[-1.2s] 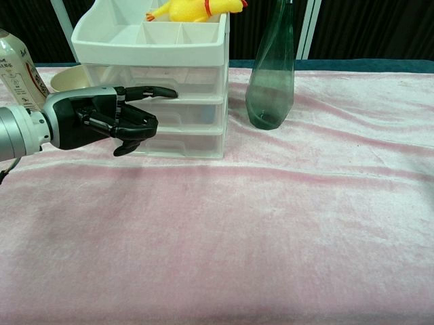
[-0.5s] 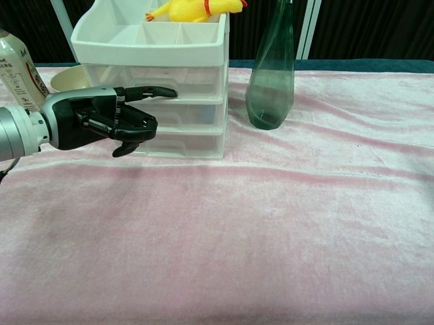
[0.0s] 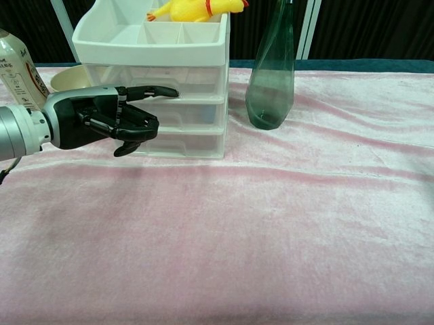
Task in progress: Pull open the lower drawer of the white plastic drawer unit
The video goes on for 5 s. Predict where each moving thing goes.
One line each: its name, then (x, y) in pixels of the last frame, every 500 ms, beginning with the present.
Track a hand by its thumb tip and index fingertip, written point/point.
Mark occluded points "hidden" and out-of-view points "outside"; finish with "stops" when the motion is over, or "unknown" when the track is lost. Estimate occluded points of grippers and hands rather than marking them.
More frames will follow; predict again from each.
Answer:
translucent plastic drawer: (163, 69) (162, 71) (162, 74) (161, 79) (160, 85) (159, 90) (157, 97) (156, 103) (155, 108) (155, 112) (155, 112)
black robot hand: (155, 133)/(178, 94) (153, 142)/(177, 95) (152, 150)/(177, 99) (149, 159)/(178, 105) (145, 169)/(178, 111) (141, 179)/(179, 118) (137, 190)/(180, 126) (132, 200)/(179, 133) (128, 212)/(181, 142) (116, 228)/(177, 155) (66, 241)/(143, 159)

